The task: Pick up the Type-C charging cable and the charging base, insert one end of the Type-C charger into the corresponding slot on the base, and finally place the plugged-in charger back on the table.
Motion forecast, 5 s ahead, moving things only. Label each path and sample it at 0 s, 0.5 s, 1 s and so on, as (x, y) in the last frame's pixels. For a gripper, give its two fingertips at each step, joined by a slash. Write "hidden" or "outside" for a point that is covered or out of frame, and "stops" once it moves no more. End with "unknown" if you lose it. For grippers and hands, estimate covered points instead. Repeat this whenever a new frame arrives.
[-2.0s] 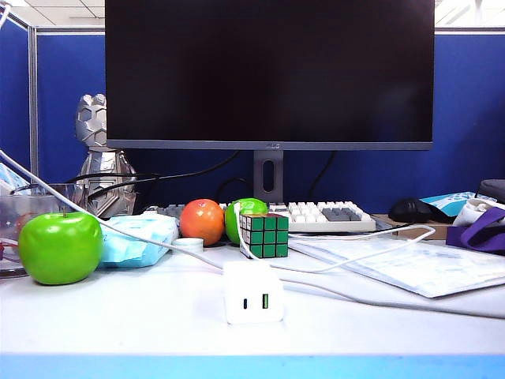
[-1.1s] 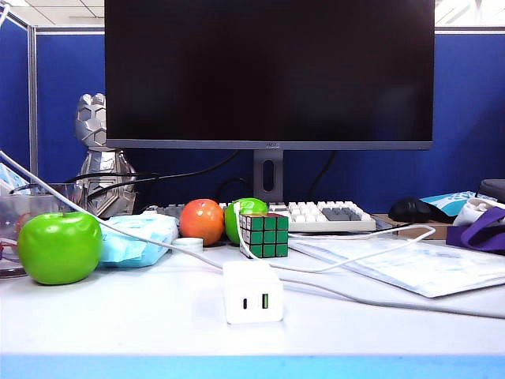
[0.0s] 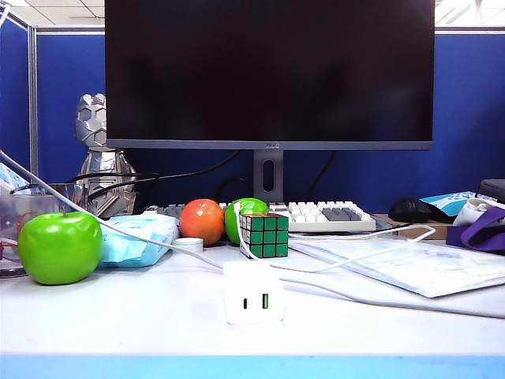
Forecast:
white charging base: (252, 292) (252, 292) (252, 292) (252, 292) (252, 292) (252, 292) (251, 292) (266, 286) (269, 273) (241, 274) (211, 276)
robot's left gripper: outside outside (181, 59)/(185, 55) (228, 148)/(232, 144) (198, 255)/(287, 206) (213, 282)/(299, 240) (215, 307)/(304, 272) (262, 294)/(305, 272) (310, 258)/(348, 231) (216, 275)/(230, 281) (199, 267)/(205, 284)

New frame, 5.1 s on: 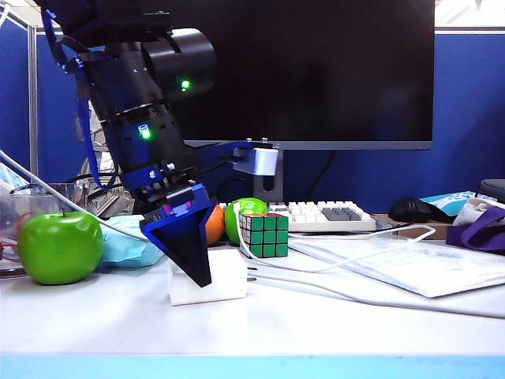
white charging base: (208, 276) (204, 282) (204, 282) (204, 282) (204, 282) (204, 282) (183, 277) (158, 270) (165, 264) stops
robot's left gripper: (199, 267)/(205, 285) (194, 220)/(214, 235) (180, 195)/(240, 170) (184, 206)/(243, 177) (190, 250)/(252, 222) (182, 304)/(248, 278) (149, 304)/(213, 282) (115, 280)/(179, 279) (129, 257)/(178, 272) (112, 243)/(174, 247) (190, 245)/(238, 219)

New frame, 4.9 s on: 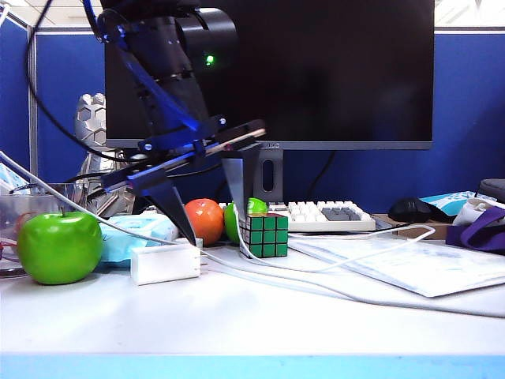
white charging base: (166, 264) (166, 264) (145, 263) (142, 260) (152, 260) (180, 260) (189, 259) stops
long grey cable: (239, 270) (239, 270) (239, 270) (239, 270) (239, 269) (241, 260) stops
light blue wipes pack: (134, 241) (134, 241) (134, 241) (133, 240) (134, 240) (149, 242) stops
small white cap: (188, 246) (188, 246) (188, 246) (188, 246) (195, 246) (206, 246) stops
robot's left gripper: (191, 245)/(242, 219) (182, 278)/(224, 250) (127, 269)/(178, 250) (119, 252)/(176, 254) (133, 245)/(176, 261) (173, 245)/(197, 259) (185, 218)/(222, 227) (191, 204)/(252, 177) (177, 230)/(230, 201) (162, 263)/(217, 234) (158, 279)/(213, 250)

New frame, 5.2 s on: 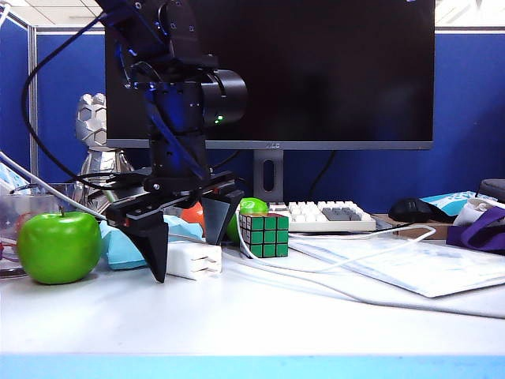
white charging base: (189, 261) (187, 238) (184, 209) (181, 177) (181, 209) (181, 258) (183, 272) (183, 272) (183, 272) (185, 273) (192, 273)
long grey cable: (242, 261) (241, 256) (238, 246) (232, 233) (215, 271) (218, 292) (228, 281) (227, 280) (228, 280) (230, 277) (234, 271)
robot's left gripper: (159, 282)/(213, 254) (163, 277)/(202, 266) (167, 208)/(207, 202) (169, 185)/(198, 187) (167, 215)/(192, 219) (164, 260)/(192, 268) (154, 244)/(194, 253) (144, 204)/(184, 211) (135, 232)/(167, 242) (161, 246)/(195, 253) (194, 250)/(230, 252)

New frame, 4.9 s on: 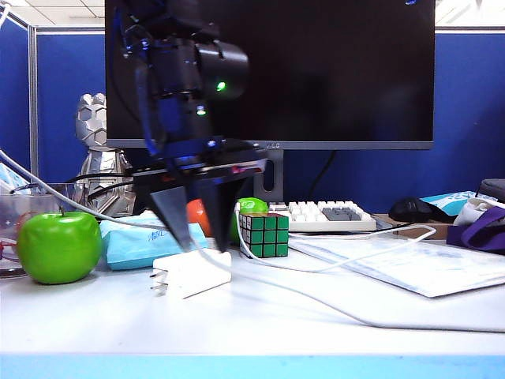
white charging base: (192, 273) (192, 273) (191, 273) (202, 272) (205, 272) (205, 272) (205, 272) (205, 272) (199, 259) (155, 207) (189, 58)
long grey cable: (234, 272) (234, 270) (234, 270) (237, 266) (242, 261) (245, 257) (245, 257) (245, 257) (242, 259) (235, 271) (235, 271)
robot's left gripper: (188, 249)/(224, 251) (189, 252)/(226, 254) (159, 260)/(194, 267) (175, 257)/(211, 263) (183, 256)/(236, 260) (186, 279)/(239, 286) (192, 277)/(241, 286) (191, 278)/(238, 288) (194, 282)/(221, 288) (133, 214)/(156, 216) (186, 58)/(208, 41)

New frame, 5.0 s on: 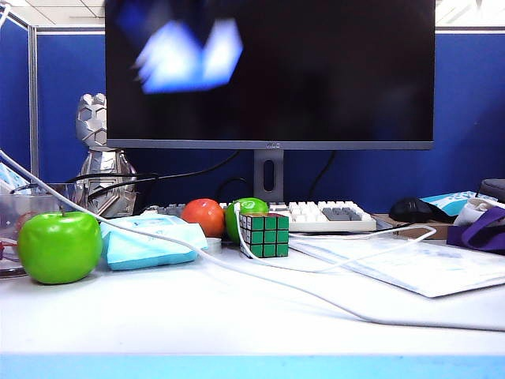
white Type-C cable: (347, 261) (347, 261) (347, 261) (347, 261) (347, 261) (347, 261) (347, 261) (350, 266) (353, 249) (365, 197) (367, 178)
robot's left gripper: (182, 63)/(205, 47) outside outside outside outside stops
robot's right gripper: outside (418, 63)/(420, 64) (340, 81)/(342, 82) (298, 154)/(332, 168) (329, 246)/(351, 244) (337, 279)/(338, 278) (354, 227)/(356, 226) (353, 274)/(363, 261) (371, 274)/(372, 273) (400, 178)/(401, 176) (430, 157)/(430, 157)

